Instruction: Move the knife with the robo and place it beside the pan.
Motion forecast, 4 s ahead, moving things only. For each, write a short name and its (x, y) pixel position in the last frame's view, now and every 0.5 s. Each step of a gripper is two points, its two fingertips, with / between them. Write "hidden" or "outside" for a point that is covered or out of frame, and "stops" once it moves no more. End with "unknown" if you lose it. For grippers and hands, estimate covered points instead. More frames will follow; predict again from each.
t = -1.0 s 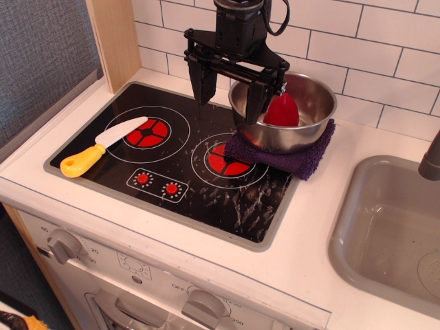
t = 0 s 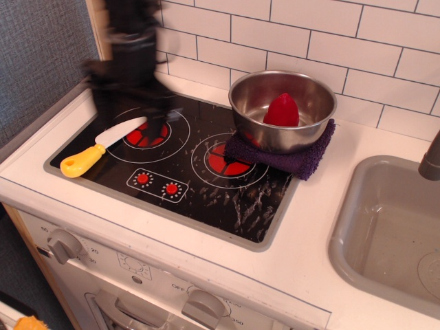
toy knife with yellow handle: (102, 147) (102, 147) (102, 147) (102, 143) (109, 123) (178, 106) (192, 118) (193, 115) (195, 119)
black robot gripper: (109, 128)/(155, 142) (82, 147)/(124, 162) (56, 166)/(93, 181) (62, 165)/(91, 176) (71, 146)/(98, 157) (142, 130)/(170, 140) (159, 146)/(187, 155) (161, 141)/(188, 152) (160, 138)/(194, 151)

